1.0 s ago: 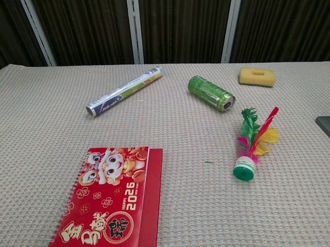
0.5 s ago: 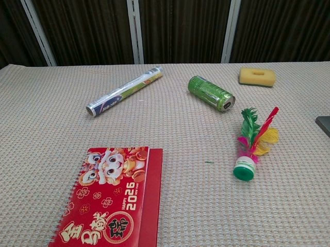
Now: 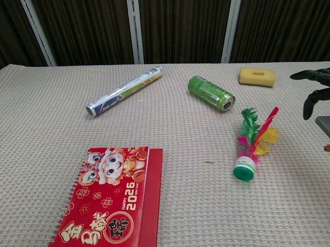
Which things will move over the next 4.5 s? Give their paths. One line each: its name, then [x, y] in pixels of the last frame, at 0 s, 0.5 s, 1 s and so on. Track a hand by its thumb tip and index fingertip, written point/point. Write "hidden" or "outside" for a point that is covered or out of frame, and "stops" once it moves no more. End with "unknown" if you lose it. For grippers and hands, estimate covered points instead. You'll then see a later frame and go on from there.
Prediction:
colorful feather shuttlecock: [254, 144] [254, 144] [254, 144] [256, 146] [264, 148] [268, 149] [271, 152] [268, 148] [245, 150] [246, 151]
right robot hand: [325, 148]/[306, 118] [280, 139]/[263, 116] [266, 136]/[255, 121] [270, 136]/[265, 126] [281, 133]/[283, 125] [290, 132]/[296, 126] [300, 135]/[309, 129] [302, 148]/[274, 120] [288, 148]/[252, 112] [326, 109]/[272, 37]

